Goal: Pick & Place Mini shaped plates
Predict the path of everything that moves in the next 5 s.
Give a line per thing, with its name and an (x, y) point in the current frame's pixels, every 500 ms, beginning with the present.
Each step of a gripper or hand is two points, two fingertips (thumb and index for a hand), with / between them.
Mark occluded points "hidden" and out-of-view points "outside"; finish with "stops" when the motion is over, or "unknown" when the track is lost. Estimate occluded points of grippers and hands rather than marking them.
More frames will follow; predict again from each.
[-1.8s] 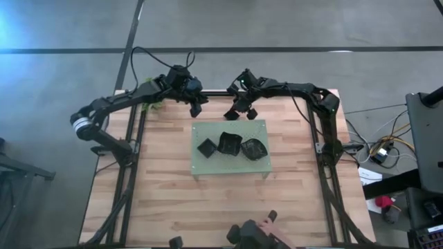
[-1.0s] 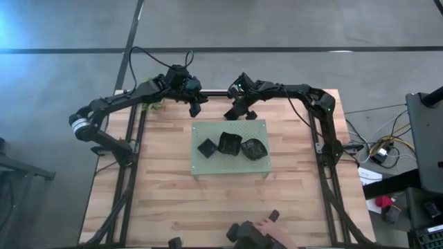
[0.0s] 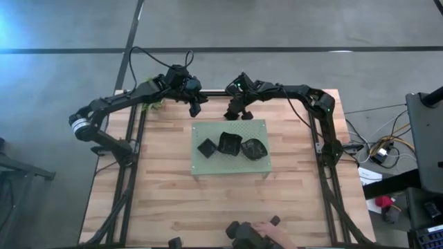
small black square plate: (231, 116) (231, 116) (231, 116) (231, 116) (232, 116) (233, 116) (233, 114) (234, 108) (234, 103) (239, 86) (235, 88)
human hand: (251, 226)/(260, 223) (251, 227)/(260, 223) (258, 230)/(269, 228) (261, 232)/(272, 231) (263, 234)/(273, 233) (265, 235)/(274, 236) (265, 236)/(274, 237) outside outside outside outside
robot's left gripper: (206, 97)/(207, 100) (206, 97)/(207, 100) (206, 97)/(207, 100) (206, 97)/(207, 100) (206, 97)/(207, 100) (206, 97)/(207, 100) (206, 97)/(207, 100) (206, 97)/(207, 100) (206, 97)/(207, 100) (213, 94)/(213, 97) (222, 89)/(224, 92)
robot's right gripper: (227, 111)/(227, 110) (227, 111)/(227, 110) (230, 109)/(230, 106) (232, 111)/(232, 108) (234, 113)/(234, 110) (233, 112)/(233, 109) (234, 114)/(234, 111) (234, 112)/(234, 112) (234, 101)/(234, 101) (241, 79)/(241, 79) (239, 83)/(239, 83)

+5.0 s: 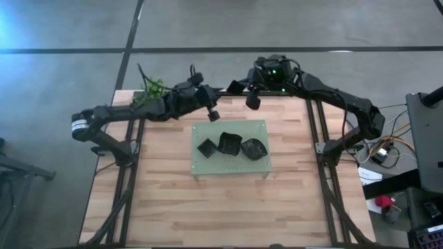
small black square plate: (235, 88) (232, 94) (230, 94) (229, 93) (225, 94) (212, 107) (201, 124) (205, 138) (208, 149) stops
robot's left gripper: (222, 89)/(224, 92) (224, 90)/(226, 93) (222, 87)/(224, 90) (223, 88)/(223, 88) (222, 88)/(222, 88) (210, 92)/(210, 92) (196, 118)/(196, 118) (200, 139)/(200, 139) (205, 144)/(205, 144) stops
robot's right gripper: (239, 83)/(239, 83) (235, 89)/(235, 89) (233, 90)/(233, 90) (232, 90)/(233, 90) (232, 92)/(233, 89) (239, 96)/(241, 88) (247, 103)/(248, 95) (250, 111)/(250, 105) stops

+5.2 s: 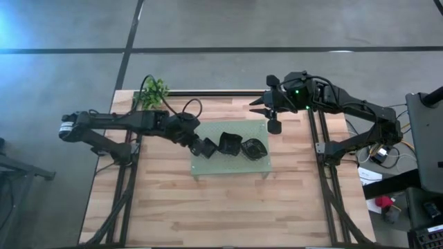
robot's left gripper: (203, 143)/(203, 143) (201, 139)/(204, 142) (205, 130)/(205, 130) (195, 129)/(195, 129) (182, 136)/(182, 136) (171, 137)/(171, 137) (163, 137)/(163, 137) (153, 135)/(153, 135) (155, 138)/(155, 138) (167, 143)/(167, 143) (173, 146)/(173, 146)
robot's right gripper: (250, 111)/(250, 106) (250, 110)/(250, 106) (260, 113)/(260, 113) (277, 124)/(277, 124) (283, 134)/(283, 134) (298, 134)/(298, 134) (313, 130)/(313, 130) (319, 131)/(319, 131) (311, 133)/(311, 133) (291, 140)/(291, 140) (281, 146)/(281, 146)

